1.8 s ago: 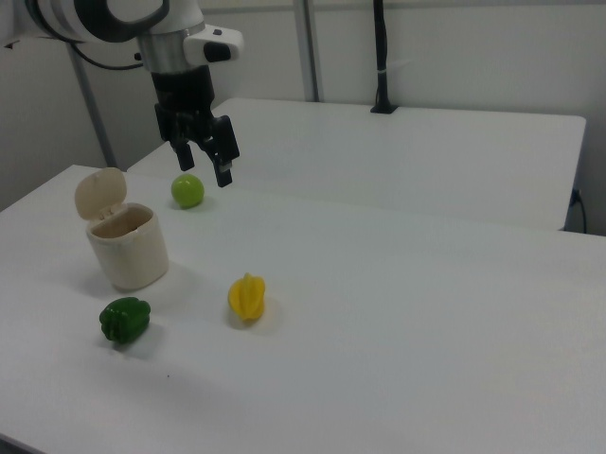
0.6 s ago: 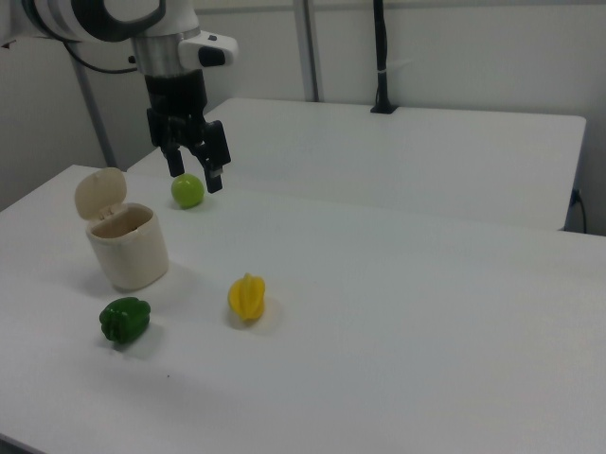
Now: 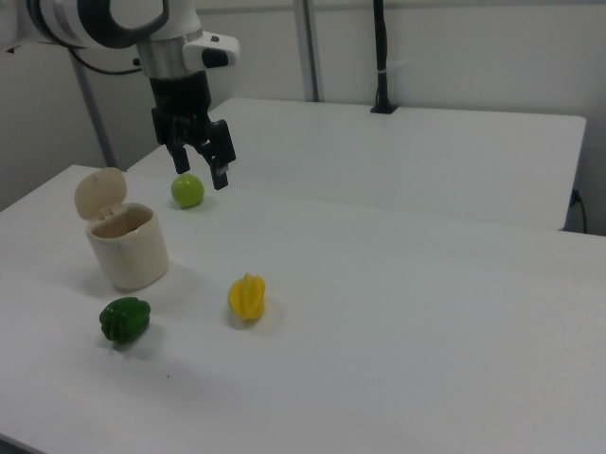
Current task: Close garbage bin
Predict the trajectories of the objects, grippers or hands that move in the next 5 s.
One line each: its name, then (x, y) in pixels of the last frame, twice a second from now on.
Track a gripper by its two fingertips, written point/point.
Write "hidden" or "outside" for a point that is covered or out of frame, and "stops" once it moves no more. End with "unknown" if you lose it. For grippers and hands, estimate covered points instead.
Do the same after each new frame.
gripper: (221, 187)/(187, 173) (220, 186)/(183, 174) (208, 191)/(194, 187) (200, 190)/(196, 190) (181, 184)/(181, 184) (160, 176)/(160, 176) (138, 172)/(137, 172) (114, 182)/(113, 182) (109, 176)/(108, 176) (114, 163)/(113, 163) (105, 168)/(105, 168)

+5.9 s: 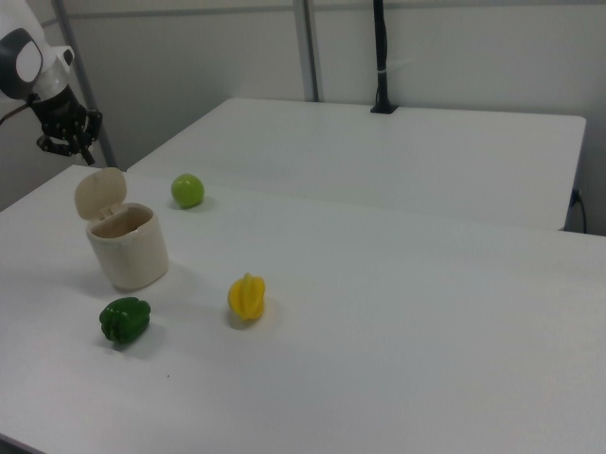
beige garbage bin lid: (100, 193) (101, 194) (102, 194) (104, 196) (110, 203) (116, 211) (119, 218) stops
gripper: (91, 161)/(91, 161) (92, 169)/(92, 169) (98, 172)/(98, 172) (108, 183)/(107, 183) (127, 194)/(127, 194) (132, 211)/(131, 211) (137, 222)/(137, 222) (139, 226)/(139, 226) (139, 224)/(139, 224) (147, 203)/(145, 203) (183, 182)/(175, 183)

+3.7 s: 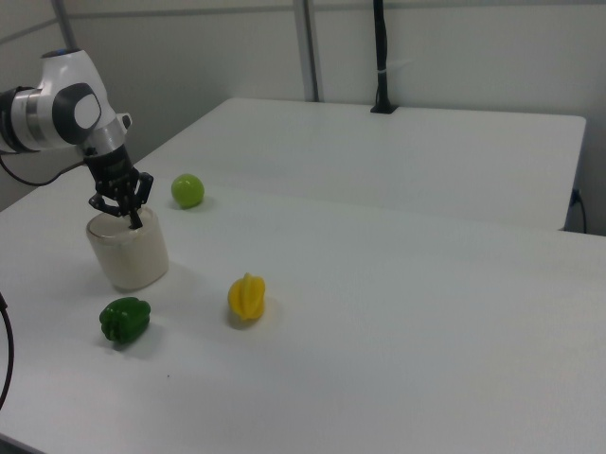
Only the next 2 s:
gripper: (139, 226)/(139, 226) (141, 219)/(140, 219) (161, 193)/(157, 194) (195, 186)/(181, 187) (221, 199)/(194, 193)

